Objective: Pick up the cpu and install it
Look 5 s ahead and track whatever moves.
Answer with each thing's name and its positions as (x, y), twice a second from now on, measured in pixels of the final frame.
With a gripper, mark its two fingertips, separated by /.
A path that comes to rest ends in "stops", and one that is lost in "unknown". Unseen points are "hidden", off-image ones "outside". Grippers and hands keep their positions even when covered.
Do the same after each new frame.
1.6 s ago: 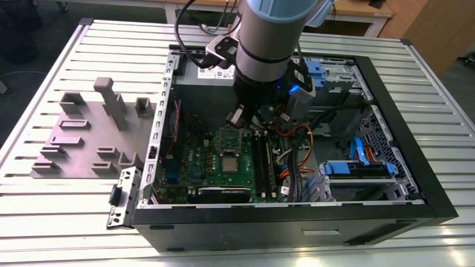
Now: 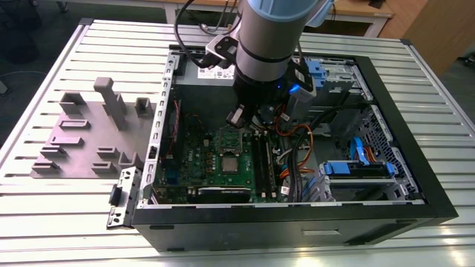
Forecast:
gripper: (248, 125)/(247, 125) (247, 125)/(247, 125) (247, 126)/(247, 126) (247, 127)/(247, 127) (247, 128)/(247, 128) (247, 129)/(247, 129) (247, 130)/(247, 130) (247, 132)/(247, 132) (248, 133)/(247, 134) stops

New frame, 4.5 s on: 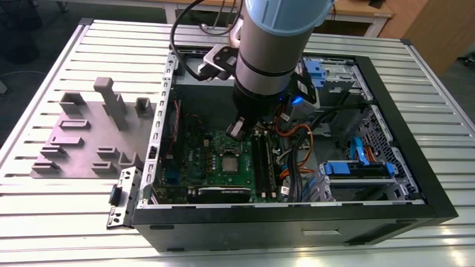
metal CPU socket load plate: (230, 145) (230, 146) (230, 147) (230, 156) (230, 165) stops
gripper: (248, 135)/(248, 135) (248, 136)/(248, 137) (248, 138)/(248, 138) (248, 140)/(248, 140) (248, 140)/(248, 141) (248, 141)/(248, 141) (248, 144)/(248, 144) (246, 150)/(245, 150) stops

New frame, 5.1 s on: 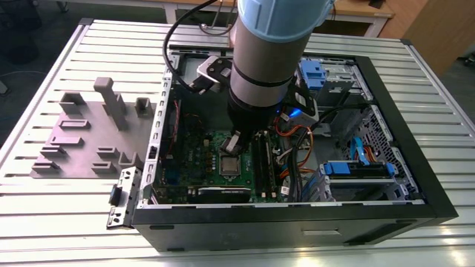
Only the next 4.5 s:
gripper: (245, 150)/(244, 150) (250, 150)/(250, 150) (253, 148)/(253, 149) (253, 144)/(253, 144) (253, 140)/(253, 141) (253, 138)/(253, 138) (252, 136)/(252, 136) (250, 134)/(250, 134) (251, 132)/(251, 132) (252, 130)/(252, 130)

